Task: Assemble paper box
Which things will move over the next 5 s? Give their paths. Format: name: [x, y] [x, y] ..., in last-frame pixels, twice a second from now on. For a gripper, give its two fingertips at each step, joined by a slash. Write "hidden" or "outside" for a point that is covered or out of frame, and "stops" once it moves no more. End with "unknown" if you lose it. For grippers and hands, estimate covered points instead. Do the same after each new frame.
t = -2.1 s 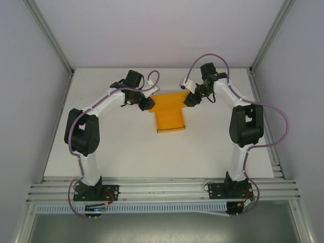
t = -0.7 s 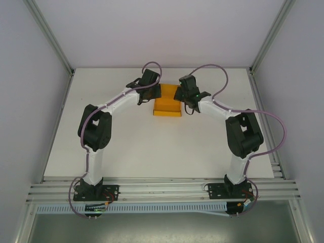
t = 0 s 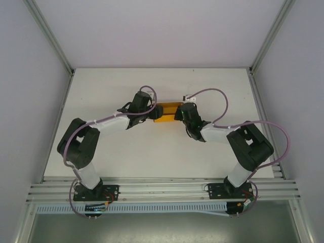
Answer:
orange paper box: [168, 112] [163, 115] [161, 116] [159, 116] [159, 116] [161, 117] [162, 118] [161, 119] [163, 115] [175, 112] [186, 113]
robot's left gripper: [155, 108]/[162, 108] [137, 113]/[153, 109] [130, 107]/[144, 99] [138, 108]/[150, 103] [146, 114]/[151, 112] [149, 114]/[152, 112] [149, 114]/[150, 114] [148, 116]/[148, 115] [144, 109]/[152, 106] [168, 97]/[179, 113] [175, 103]/[180, 121]
robot's right gripper: [180, 106]/[180, 106] [178, 111]/[178, 111] [174, 113]/[175, 113] [174, 113]/[174, 113] [171, 122]/[175, 120] [172, 128]/[187, 121] [179, 107]/[192, 108] [167, 110]/[174, 114] [165, 109]/[168, 111] [181, 103]/[184, 107] [191, 106]/[193, 112]

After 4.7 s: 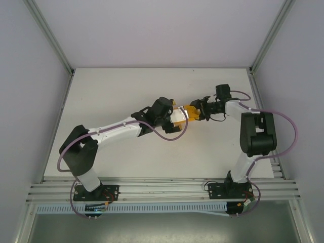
orange paper box: [184, 113] [187, 112] [186, 110] [179, 111] [170, 121] [167, 126] [167, 124] [164, 121] [164, 121] stops
robot's left gripper: [175, 104]/[181, 122] [175, 100]/[180, 118] [177, 107]/[179, 114] [171, 107]/[173, 114] [163, 121]/[164, 128] [161, 123]/[162, 129] [161, 121]/[162, 127] [160, 119]/[162, 124] [159, 118]/[161, 123] [160, 114]/[163, 123] [158, 107]/[165, 122]
robot's right gripper: [188, 107]/[190, 113] [191, 106]/[193, 112] [192, 104]/[193, 111] [206, 92]/[211, 106] [202, 100]/[215, 99] [180, 120]/[186, 112] [180, 113]/[181, 112] [177, 110]/[177, 110] [177, 109]/[177, 109] [178, 110]/[178, 110] [180, 110]/[180, 110]

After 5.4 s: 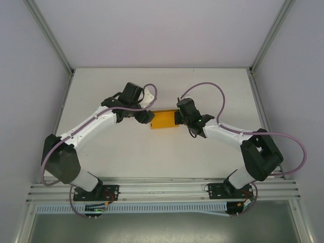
robot's left gripper: [143, 105]/[153, 113] [144, 111]/[149, 115] [147, 110]/[152, 114] [146, 110]/[150, 113] [149, 111]/[149, 111] [151, 112]/[151, 112] [153, 110]/[153, 110] [152, 118]/[152, 118] stops
robot's right gripper: [179, 112]/[179, 112] [178, 112]/[178, 112] [177, 112]/[177, 112] [177, 112]/[177, 112] [177, 112]/[177, 112] [178, 113]/[178, 113] [179, 114]/[179, 114] [179, 114]/[179, 114] [178, 117]/[187, 115] [176, 109]/[187, 107] [182, 112]/[188, 112]

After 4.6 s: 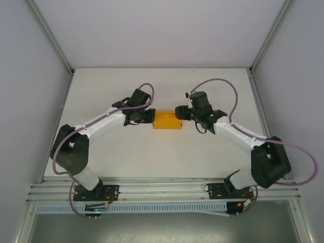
robot's left gripper: [154, 117]/[154, 117] [152, 118]/[155, 118] [145, 115]/[161, 115] [146, 115]/[156, 112] [153, 116]/[156, 115] [154, 115]/[156, 115] [155, 116]/[157, 116] [148, 111]/[162, 109] [139, 107]/[155, 105] [133, 121]/[148, 118] [128, 124]/[144, 120]
robot's right gripper: [177, 109]/[188, 108] [182, 112]/[189, 113] [182, 112]/[189, 112] [182, 112]/[189, 111] [183, 112]/[192, 112] [178, 115]/[183, 115] [183, 114]/[183, 114] [175, 105]/[187, 102] [168, 113]/[178, 101] [167, 121]/[171, 110] [166, 127]/[169, 118]

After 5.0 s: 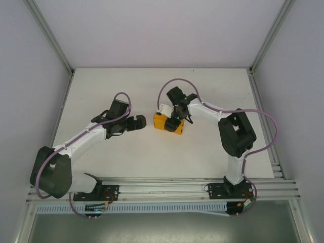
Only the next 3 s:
orange paper box: [169, 123] hidden [170, 114] [169, 116] stops
robot's left gripper: [128, 124]/[144, 120] [123, 126]/[139, 122] [121, 128]/[137, 124] [119, 127]/[136, 123] [119, 128]/[136, 124] [95, 115]/[112, 109] [89, 114]/[107, 111]
robot's right gripper: [167, 127]/[169, 118] [168, 117]/[170, 110] [168, 116]/[169, 110] [167, 123]/[168, 110] [165, 134]/[167, 117] [212, 101]/[231, 99] [219, 114]/[236, 116]

